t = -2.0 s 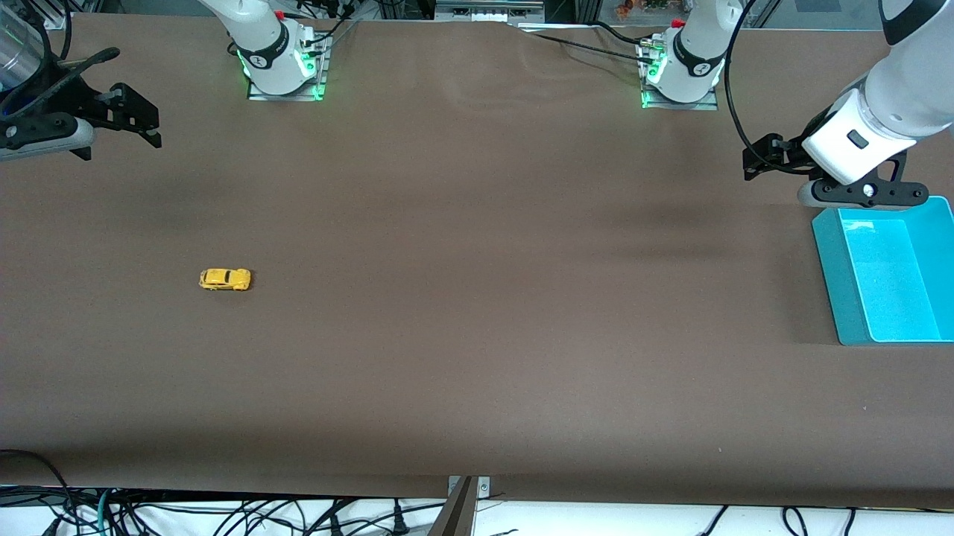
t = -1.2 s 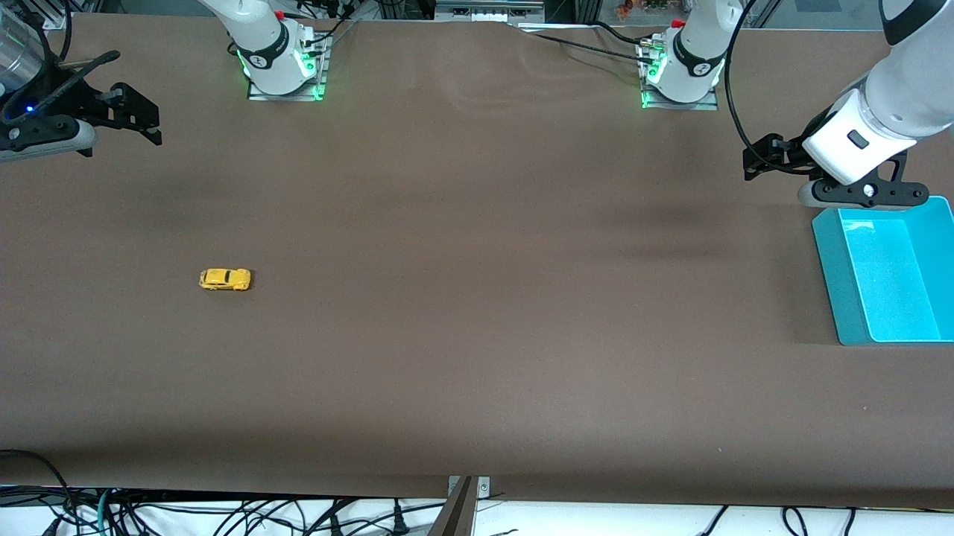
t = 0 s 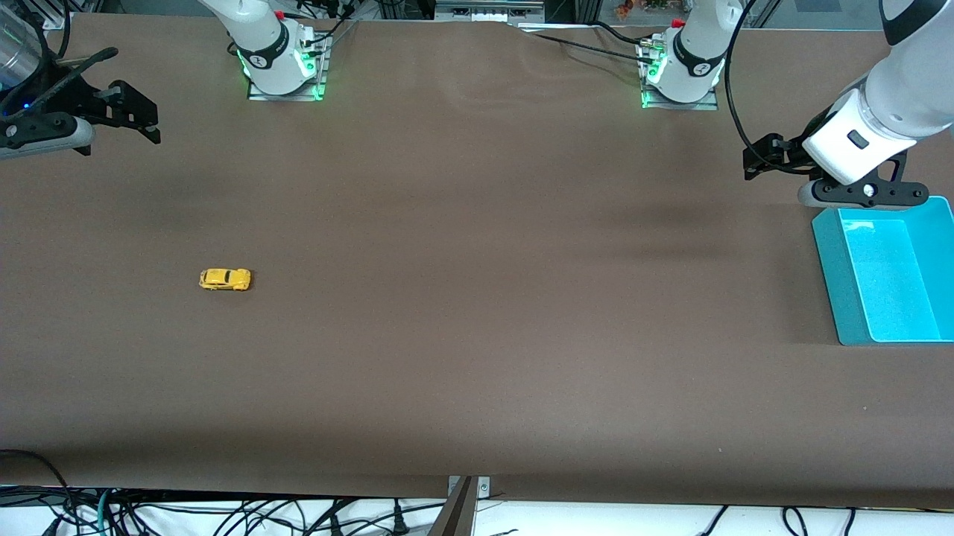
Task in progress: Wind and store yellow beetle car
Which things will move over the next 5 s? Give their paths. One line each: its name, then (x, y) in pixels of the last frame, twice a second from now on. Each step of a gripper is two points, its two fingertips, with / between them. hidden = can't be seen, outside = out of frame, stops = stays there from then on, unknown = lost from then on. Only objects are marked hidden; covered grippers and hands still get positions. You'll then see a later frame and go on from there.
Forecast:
robot's right gripper: (91, 150)/(155, 138) (91, 150)/(155, 138) (91, 150)/(155, 138) (91, 150)/(155, 138) (92, 150)/(156, 138) (103, 159)/(166, 147) (153, 232)/(205, 209) (205, 261)/(235, 224) (212, 274)/(221, 233) (211, 292)/(215, 253) (215, 297)/(219, 261)

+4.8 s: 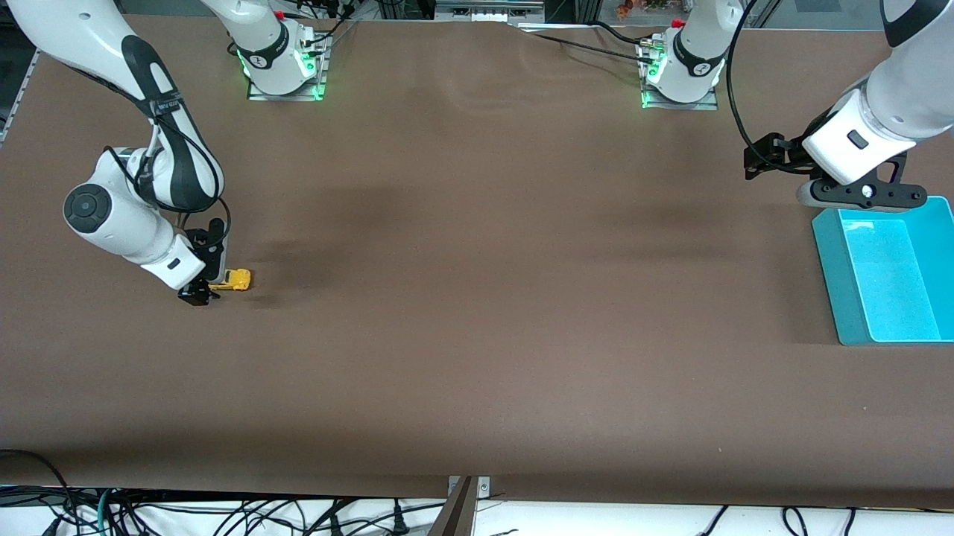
yellow beetle toy car: (225, 278) (225, 278) (225, 278) (225, 278) (221, 277) (209, 275) (188, 273) (173, 268) (237, 263) (301, 258) (371, 252)
robot's right gripper: (215, 297)/(219, 260) (214, 296)/(218, 261) (219, 290)/(223, 263) (221, 286)/(223, 269) (220, 286)/(222, 269) (205, 285)/(206, 268) (184, 282)/(186, 265) (163, 278)/(164, 261) (175, 280)/(176, 260) (168, 300)/(172, 259) (136, 287)/(155, 243)

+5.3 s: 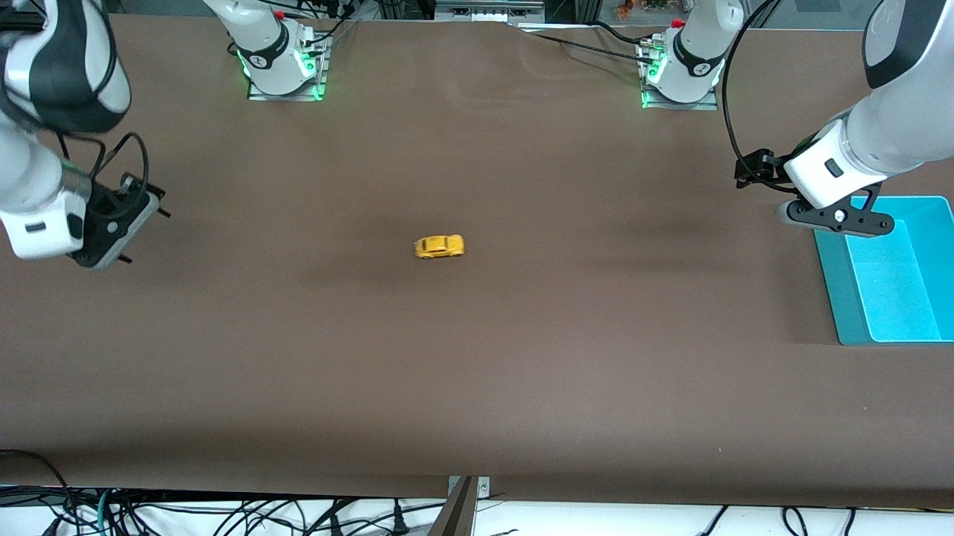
yellow beetle toy car: (440, 246) (493, 242) (504, 241) (504, 241) (504, 241) (504, 241) (504, 241) (504, 242) (512, 245) (564, 255) (668, 268)
robot's left gripper: (742, 183)/(799, 193) (766, 190)/(816, 215) (722, 192)/(760, 229) (611, 194)/(631, 237) (548, 211)/(558, 252) (517, 225)/(522, 263) (510, 224)/(516, 258) (502, 224)/(507, 256) (507, 237)/(511, 253) (549, 239)/(557, 256) (666, 255)/(676, 275)
robot's right gripper: (129, 256)/(165, 215) (138, 196)/(193, 169) (130, 169)/(187, 154) (126, 162)/(184, 150) stops

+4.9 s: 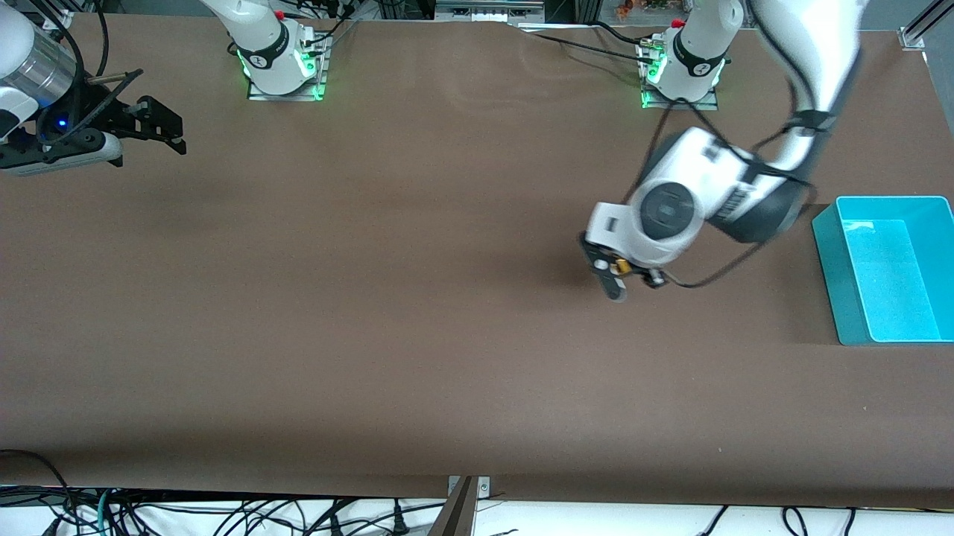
yellow beetle toy car: (632, 264) (761, 275) (867, 249) (883, 245) (876, 240) (870, 238) (868, 238) (868, 238) (868, 238) hidden hidden
robot's left gripper: (626, 250)/(637, 269) (766, 262)/(774, 283) (873, 239)/(878, 261) (894, 238)/(894, 258) (884, 236)/(884, 255) (880, 229)/(878, 256) (919, 217)/(916, 258) (947, 214)/(947, 261) (871, 227)/(878, 275) (792, 218)/(816, 262) (784, 217)/(829, 249)

